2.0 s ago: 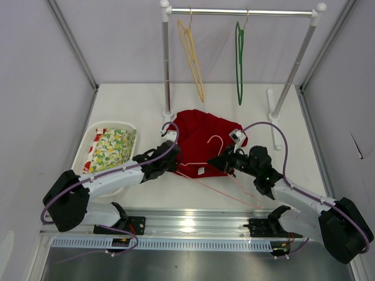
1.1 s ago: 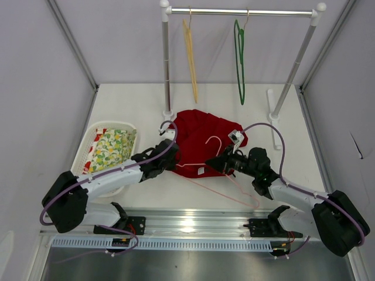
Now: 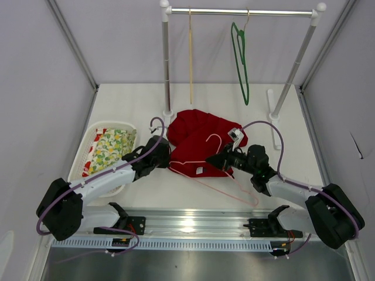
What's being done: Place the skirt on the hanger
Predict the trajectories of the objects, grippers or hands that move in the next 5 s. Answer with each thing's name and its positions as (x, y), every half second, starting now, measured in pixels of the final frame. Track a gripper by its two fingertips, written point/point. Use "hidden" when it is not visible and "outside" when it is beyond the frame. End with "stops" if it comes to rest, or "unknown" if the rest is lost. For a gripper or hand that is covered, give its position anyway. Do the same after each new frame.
pink hanger: (213, 174) (212, 173) (212, 172) (211, 171) (211, 171) (210, 170) (208, 171) (206, 169) stops
robot's left gripper: (168, 159)/(168, 159) (167, 159)/(167, 159) (167, 160)/(167, 160) (165, 162)/(165, 162) (161, 163)/(161, 163) stops
robot's right gripper: (206, 159)/(206, 159) (205, 157)/(205, 157) (203, 156)/(204, 156) (203, 154)/(203, 154) (203, 155)/(204, 155) (203, 154)/(203, 154) (200, 154)/(200, 154) (198, 153)/(198, 153) stops

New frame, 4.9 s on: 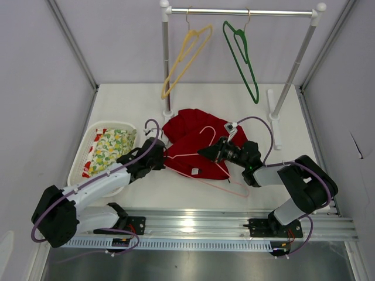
pink hanger: (205, 167) (205, 166) (205, 166) (203, 165) (202, 165) (202, 165) (202, 165) (199, 163) stops
robot's left gripper: (161, 161)/(161, 161) (162, 162)/(162, 162) (158, 162)/(164, 162) (155, 157)/(157, 157) (152, 157)/(152, 157) (158, 153)/(158, 153) (162, 157)/(162, 157) (166, 158)/(166, 158) (164, 157)/(164, 157) (175, 145)/(185, 149) (185, 146)/(193, 153)
robot's right gripper: (198, 150)/(198, 150) (198, 149)/(198, 149) (197, 149)/(197, 149) (195, 149)/(195, 148) (194, 149)/(195, 149) (194, 149)/(195, 149) (195, 149)/(195, 149) (191, 147)/(191, 147) (189, 148)/(189, 148) stops

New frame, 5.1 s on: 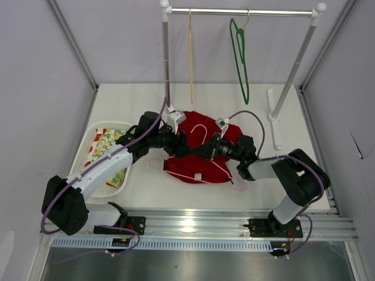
red skirt: (201, 148) (201, 149) (200, 150) (200, 154) stops
robot's left gripper: (185, 146)/(192, 153) (188, 152)/(194, 158) (193, 157)/(195, 159) (195, 159)/(195, 159) (196, 160)/(196, 160) (196, 161)/(196, 161) (196, 162)/(196, 162) (196, 156)/(201, 160) (204, 153)/(209, 157) (210, 153)/(210, 153) (209, 155)/(209, 155)
robot's right gripper: (191, 150)/(191, 150) (192, 151)/(192, 151) (192, 152)/(192, 152) (193, 153)/(193, 153) (194, 149)/(198, 146) (194, 139)/(200, 136) (198, 135)/(198, 135) (198, 135)/(198, 135) (197, 135)/(197, 135) (198, 136)/(198, 136) (203, 138)/(212, 136)

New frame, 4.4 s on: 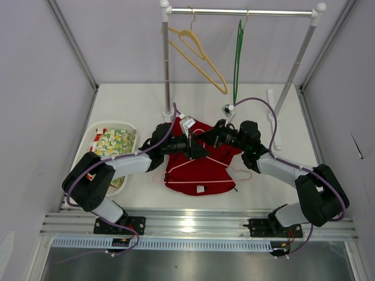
red skirt: (200, 156) (199, 155) (199, 154) (199, 153) (199, 152) (199, 152) (199, 152) (199, 152) (199, 152) (199, 150) (199, 149)
pink hanger: (203, 166) (201, 165) (200, 163) (199, 162) (199, 161) (199, 160) (199, 160) (199, 159) (199, 159) (198, 155) (196, 155)
robot's left gripper: (209, 153)/(210, 153) (210, 155)/(210, 155) (208, 150)/(208, 150) (206, 146)/(206, 146) (206, 145)/(206, 145) (206, 145)/(206, 145) (206, 145)/(206, 145) (206, 145)/(206, 145) (206, 144)/(206, 144) (205, 137)/(205, 137) (200, 144)/(200, 144)
robot's right gripper: (198, 135)/(198, 135) (200, 138)/(209, 136) (225, 146)/(234, 148) (241, 179)/(244, 181) (240, 175)/(244, 176) (237, 171)/(242, 173) (236, 171)/(240, 173) (236, 172)/(240, 174) (238, 172)/(238, 172) (241, 168)/(241, 168) (244, 158)/(244, 158)

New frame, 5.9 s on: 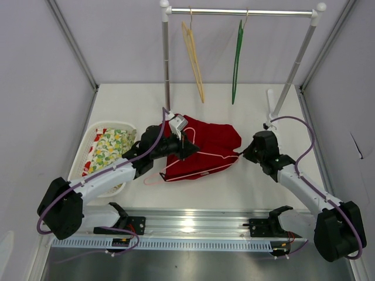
robot's right gripper: (245, 151)/(245, 151) (244, 155)/(244, 155) (243, 158)/(243, 158) (243, 154)/(243, 154) (241, 153)/(241, 153) (241, 155)/(241, 155) (240, 158)/(242, 159) (237, 156)/(244, 159) (237, 156)/(241, 157) (236, 154)/(239, 155) (237, 154)/(237, 154)

